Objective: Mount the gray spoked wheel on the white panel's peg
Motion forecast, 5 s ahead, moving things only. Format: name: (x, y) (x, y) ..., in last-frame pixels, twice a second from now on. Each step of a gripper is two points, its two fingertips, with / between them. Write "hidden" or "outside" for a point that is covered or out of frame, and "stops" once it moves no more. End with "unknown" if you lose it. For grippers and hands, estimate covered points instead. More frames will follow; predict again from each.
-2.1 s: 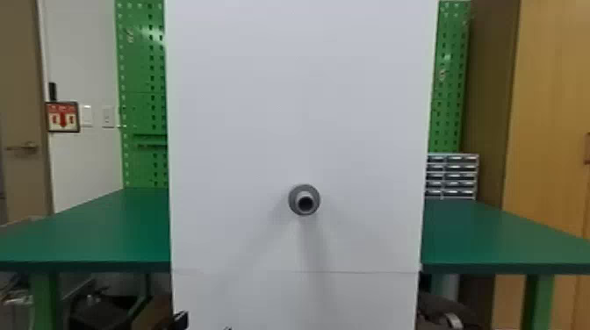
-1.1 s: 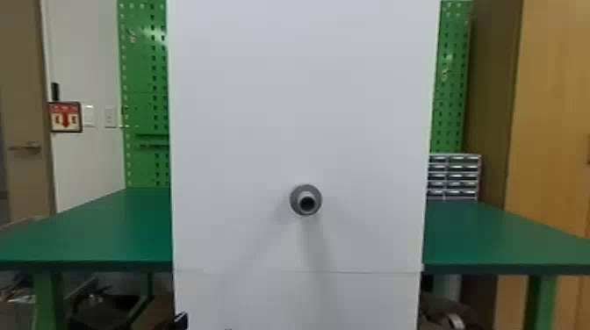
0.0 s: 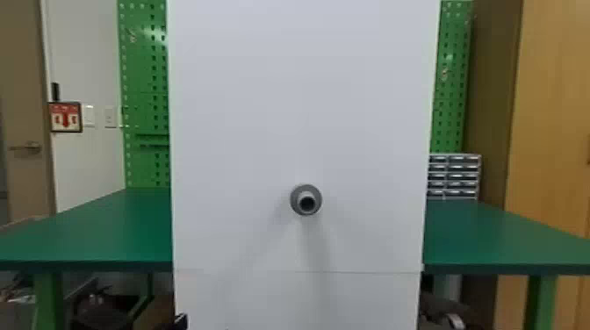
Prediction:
gray spoked wheel: hidden (334, 328) (326, 328) (305, 307) (288, 277) (292, 255) (298, 234) (307, 218) (310, 208) (313, 205) (316, 203)
robot's right gripper: outside outside outside (376, 296)/(383, 296) (364, 267)/(371, 267) (368, 242)/(375, 242) (377, 227)/(385, 227) (384, 212)/(392, 212) (389, 202)/(396, 202) (390, 200)/(397, 200) (393, 198)/(401, 199)

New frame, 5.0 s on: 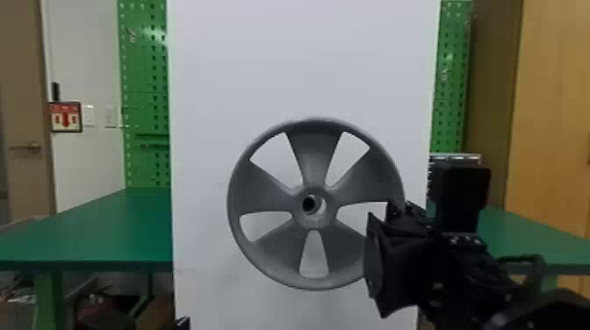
robot's right gripper: (393, 199)/(400, 199) (397, 194)/(404, 194) (396, 198)/(403, 198) (390, 202)/(397, 202) (386, 202)/(393, 202) (381, 202)/(387, 202) (377, 199)/(383, 199) (374, 201)/(380, 201) stops

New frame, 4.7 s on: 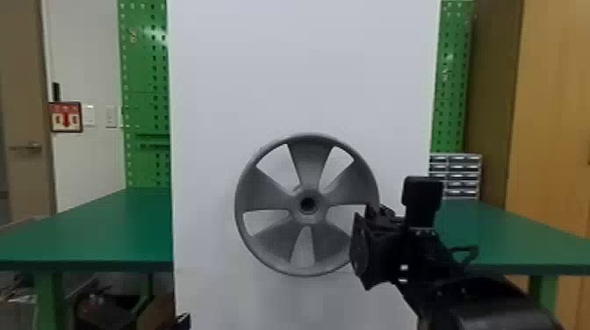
robot's right gripper: (370, 202)/(375, 203) (371, 205)/(377, 205) (374, 209)/(380, 210) (377, 206)/(383, 207) (367, 206)/(391, 210) (355, 209)/(404, 217) (353, 212)/(403, 220) (334, 225)/(388, 232) (335, 274)/(391, 277) outside/(394, 328) outside

